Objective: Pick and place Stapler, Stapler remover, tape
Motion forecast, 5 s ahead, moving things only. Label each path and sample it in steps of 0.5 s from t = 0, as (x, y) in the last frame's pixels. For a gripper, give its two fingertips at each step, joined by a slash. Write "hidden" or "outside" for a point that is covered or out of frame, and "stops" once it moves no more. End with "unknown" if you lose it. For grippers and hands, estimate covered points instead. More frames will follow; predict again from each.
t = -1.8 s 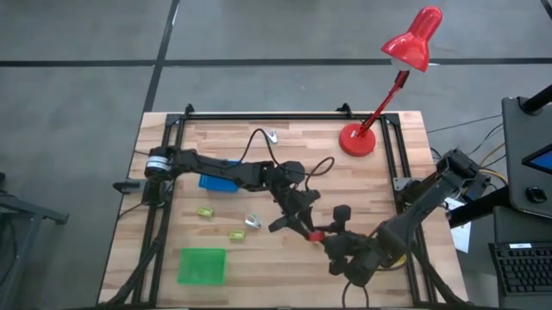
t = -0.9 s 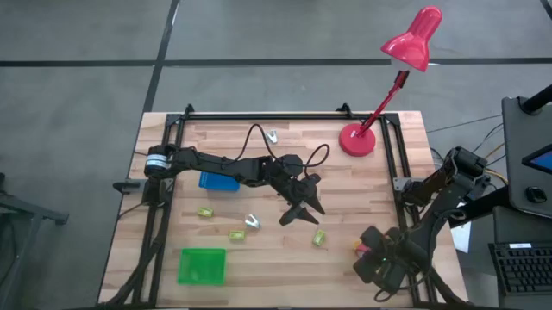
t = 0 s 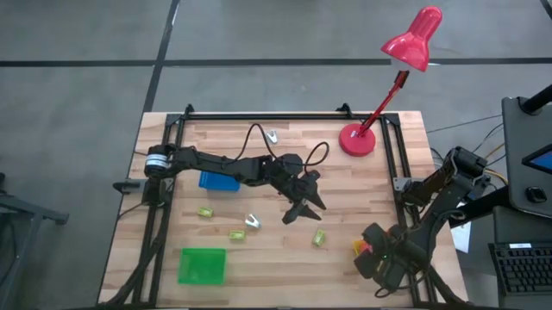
robot's left gripper: (325, 208)/(321, 218) (312, 217)/(308, 226) (307, 231)/(303, 240) (301, 231)/(297, 241) (285, 221)/(284, 230) (260, 208)/(260, 218) (256, 210)/(256, 219) (257, 214)/(257, 218) (263, 213)/(263, 218) (243, 189)/(243, 193) (224, 168)/(225, 172)
robot's right gripper: (365, 254)/(374, 246) (350, 243)/(357, 232) (337, 229)/(343, 216) (326, 226)/(331, 213) (325, 217)/(331, 205) (322, 212)/(327, 200) stops

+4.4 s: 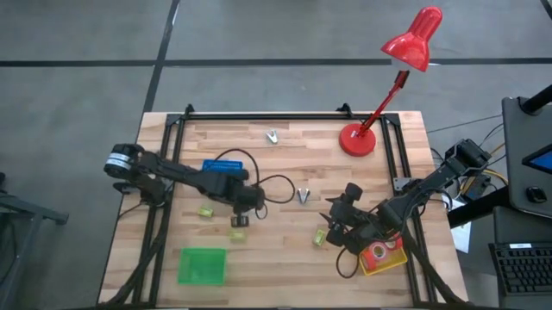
robot's left gripper: (248, 198)/(248, 202) (226, 165)/(227, 168) (217, 168)/(218, 172) (220, 164)/(223, 174) (223, 162)/(227, 175) (256, 148)/(264, 160) (265, 134)/(266, 148) (271, 130)/(270, 140) (268, 128)/(266, 138) stops

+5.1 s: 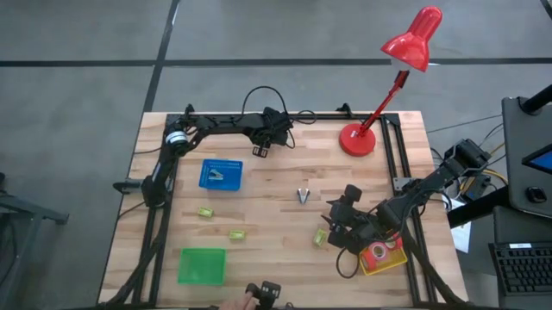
robot's left gripper: (268, 128)/(266, 136) (267, 133)/(267, 134) (259, 133)/(259, 133) (247, 147)/(247, 147) (220, 171)/(220, 171) (221, 176)/(221, 178) (251, 161)/(255, 167) (283, 183)/(282, 190) (295, 185)/(293, 192) (298, 189)/(294, 195) (301, 191)/(297, 196)

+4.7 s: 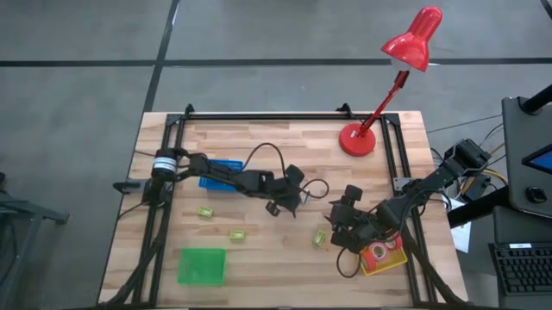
robot's left gripper: (299, 189)/(296, 195) (300, 192)/(297, 196) (298, 192)/(298, 192) (271, 182)/(271, 182) (230, 169)/(230, 169) (224, 173)/(225, 174) (243, 167)/(249, 175) (262, 170)/(268, 180) (262, 170)/(268, 181) (263, 174)/(268, 183) (265, 178)/(270, 187)
robot's right gripper: (325, 215)/(329, 203) (325, 216)/(329, 203) (324, 216)/(328, 204) (324, 216)/(328, 204) (323, 217)/(327, 205) (318, 220)/(322, 208) (316, 237)/(321, 218) (316, 246)/(322, 225) (316, 248)/(321, 227) stops

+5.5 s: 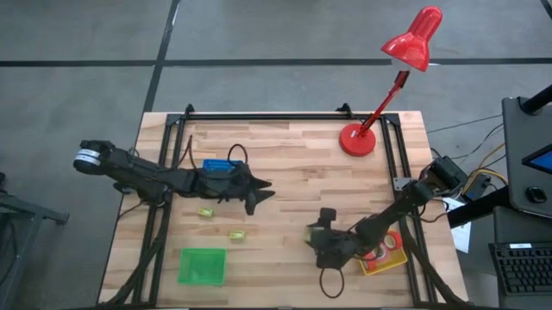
small lime green stapler: (310, 233) (303, 226) (296, 218) (290, 211) (289, 210) (283, 220) (246, 247) (211, 257) (213, 258) hidden (216, 261)
robot's left gripper: (271, 184)/(275, 191) (283, 197)/(286, 203) (287, 205)/(290, 211) (289, 203)/(292, 210) (290, 207)/(292, 211) (289, 211)/(289, 213) (248, 252)/(248, 254) (209, 258)/(210, 260) (209, 258)/(212, 262) (224, 255)/(227, 264) (242, 234)/(243, 245)
robot's right gripper: (306, 240)/(308, 227) (291, 227)/(292, 213) (290, 218)/(292, 204) (287, 215)/(289, 202) (287, 216)/(289, 202) (289, 226)/(291, 208) (294, 223)/(296, 207) (294, 221)/(296, 206) (296, 220)/(299, 206) (298, 222)/(299, 213) (301, 217)/(301, 217)

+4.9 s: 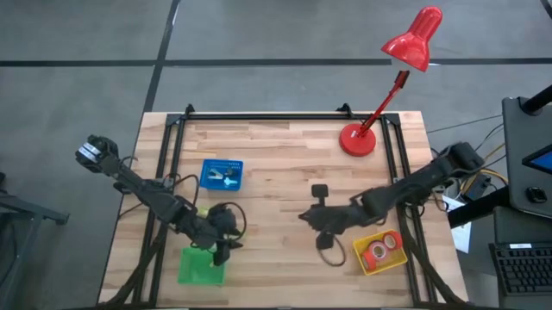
robot's left gripper: (242, 236)/(243, 246) (248, 225)/(250, 236) (251, 224)/(253, 234) (251, 225)/(253, 235) (251, 225)/(253, 236) (256, 219)/(258, 230) (255, 220)/(257, 230) (242, 225)/(244, 235) (240, 227)/(241, 238) (238, 231)/(239, 243) (242, 232)/(242, 238)
robot's right gripper: (298, 217)/(298, 217) (321, 196)/(321, 196) (348, 200)/(348, 200) (354, 201)/(354, 201) (349, 198)/(349, 198) stops

